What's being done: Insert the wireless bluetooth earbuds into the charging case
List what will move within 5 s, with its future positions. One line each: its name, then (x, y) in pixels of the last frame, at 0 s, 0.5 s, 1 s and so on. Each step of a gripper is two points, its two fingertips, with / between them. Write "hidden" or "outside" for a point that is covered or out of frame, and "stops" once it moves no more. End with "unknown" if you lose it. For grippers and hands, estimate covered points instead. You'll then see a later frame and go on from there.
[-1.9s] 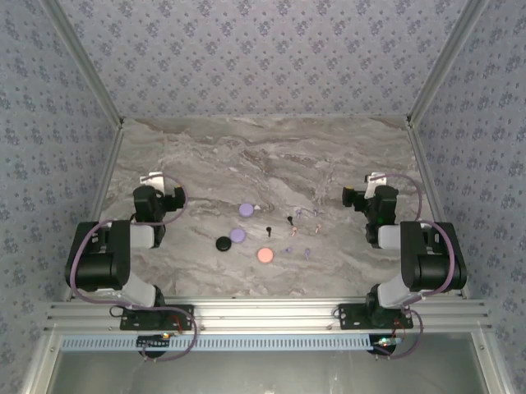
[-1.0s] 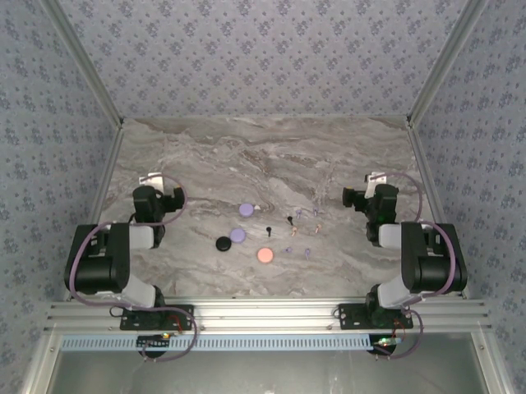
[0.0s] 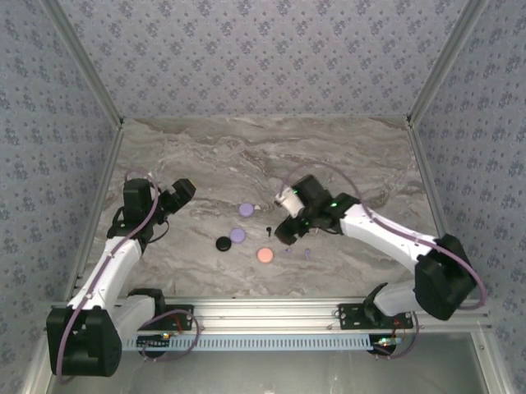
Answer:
pink charging case: (265, 255) hidden hidden hidden hidden (271, 209) (268, 205) (269, 203) (273, 201) (268, 200) (261, 199)
robot's left gripper: (173, 202)/(191, 186) (174, 205)/(191, 188) (171, 207)/(189, 190) (170, 209)/(188, 192) (177, 206)/(195, 191) (217, 199)/(230, 194) (252, 200)/(263, 200) (270, 202)/(275, 202) (272, 201)/(274, 201) (256, 184)/(259, 187) (256, 198)/(259, 203)
robot's right gripper: (280, 232)/(298, 213) (265, 266)/(270, 242) (267, 269)/(265, 243) (267, 269)/(265, 250) (268, 255)/(268, 241) (273, 209)/(278, 194) (270, 207)/(275, 192) (268, 207)/(273, 192) (269, 211)/(279, 185) (287, 212)/(302, 183) (297, 211)/(313, 185)

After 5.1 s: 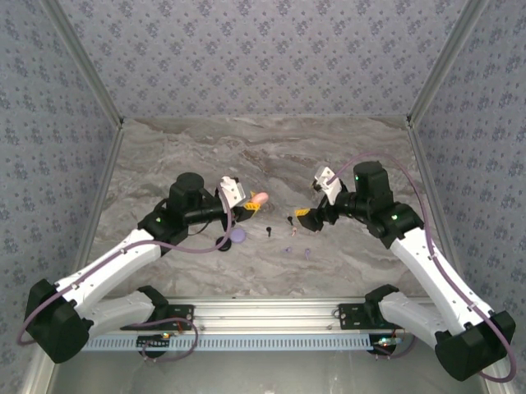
robot's left gripper: (257, 199)/(259, 204) (260, 202)/(261, 208) (261, 205)/(262, 210) (260, 203)/(263, 215) (260, 201)/(263, 216) (261, 205)/(263, 211) (261, 206)/(263, 211) (261, 205)/(263, 213) (260, 201)/(264, 217) (261, 201)/(264, 215) (262, 205)/(264, 213)
robot's right gripper: (296, 212)/(311, 186) (278, 214)/(285, 189) (267, 212)/(268, 196) (266, 210)/(267, 201) (266, 210)/(267, 201) (266, 209)/(267, 200) (267, 214)/(269, 196) (267, 212)/(268, 204) (268, 209)/(269, 201) (266, 210)/(267, 202) (267, 214)/(270, 197)

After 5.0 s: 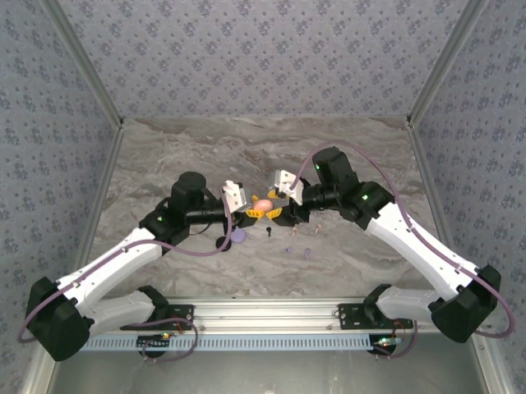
robot's right gripper: (267, 214)/(270, 197) (264, 211)/(268, 190) (267, 198)/(273, 177) (297, 191)/(308, 183) (306, 220)/(316, 219) (316, 224)/(325, 224) (317, 225)/(323, 225) (312, 200)/(318, 199) (279, 190)/(284, 188) (270, 188)/(275, 186) (269, 190)/(274, 187)

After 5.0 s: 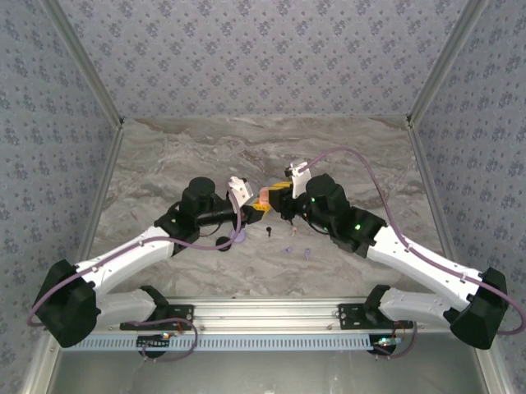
robot's right gripper: (269, 190)/(274, 187) (270, 191)/(275, 188) (268, 191)/(274, 189) (268, 191)/(274, 189) (266, 190)/(274, 188) (265, 188)/(282, 182) (281, 173)/(302, 168) (260, 189)/(278, 183) stops

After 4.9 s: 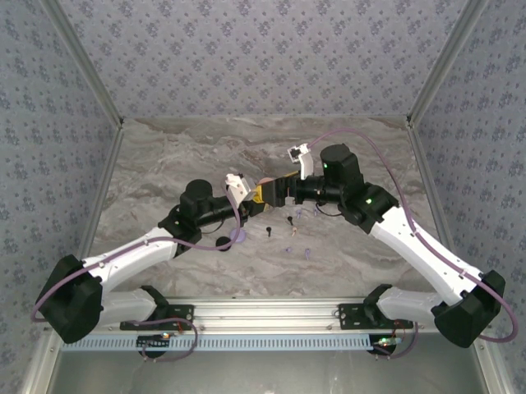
pink charging case: (267, 188) (265, 186) (263, 184) (262, 182) (262, 183) (262, 183) (262, 183) (262, 183) (261, 182) (256, 184) (252, 185)
pink earbud: hidden hidden hidden (267, 181) (268, 181) (268, 181) (268, 181) (267, 182) (266, 183) (262, 185) (258, 186)
robot's left gripper: (267, 192)/(270, 197) (265, 191)/(267, 195) (260, 183)/(263, 188) (262, 186)/(265, 191) (262, 187)/(265, 192) (262, 187)/(265, 192) (262, 187)/(265, 192) (262, 187)/(265, 192) (262, 187)/(265, 192) (255, 188)/(258, 193) (253, 189)/(256, 194)
robot's right gripper: (258, 189)/(278, 182) (265, 188)/(285, 180) (288, 179)/(301, 176) (280, 178)/(291, 176) (277, 176)/(288, 174) (273, 179)/(283, 178) (272, 180)/(281, 179) (269, 180)/(279, 177) (284, 177)/(297, 174) (301, 218)/(314, 218) (290, 230)/(303, 230)

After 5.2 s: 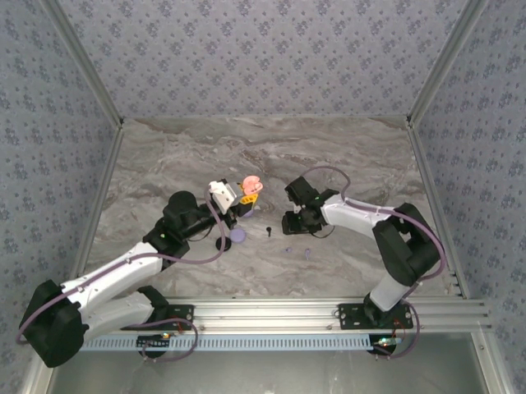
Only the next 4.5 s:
pink charging case: (251, 185) (251, 186) (251, 187) (257, 189) (264, 191) (266, 190) stops
pink earbud: (257, 186) (257, 187) (257, 188) (262, 190) (268, 192) hidden hidden hidden hidden (274, 190)
robot's left gripper: (252, 189)/(256, 194) (252, 190)/(255, 195) (251, 191)/(255, 195) (257, 196)/(260, 201) (266, 196)/(268, 201) (268, 195)/(270, 200) stops
robot's right gripper: (288, 229)/(300, 228) (290, 230)/(299, 229) (293, 229)/(298, 228) (289, 196)/(294, 194) (267, 189)/(271, 184) (266, 188)/(270, 184) (265, 186)/(269, 182) (265, 189)/(270, 185) (261, 195)/(270, 186) (277, 180)/(296, 166)

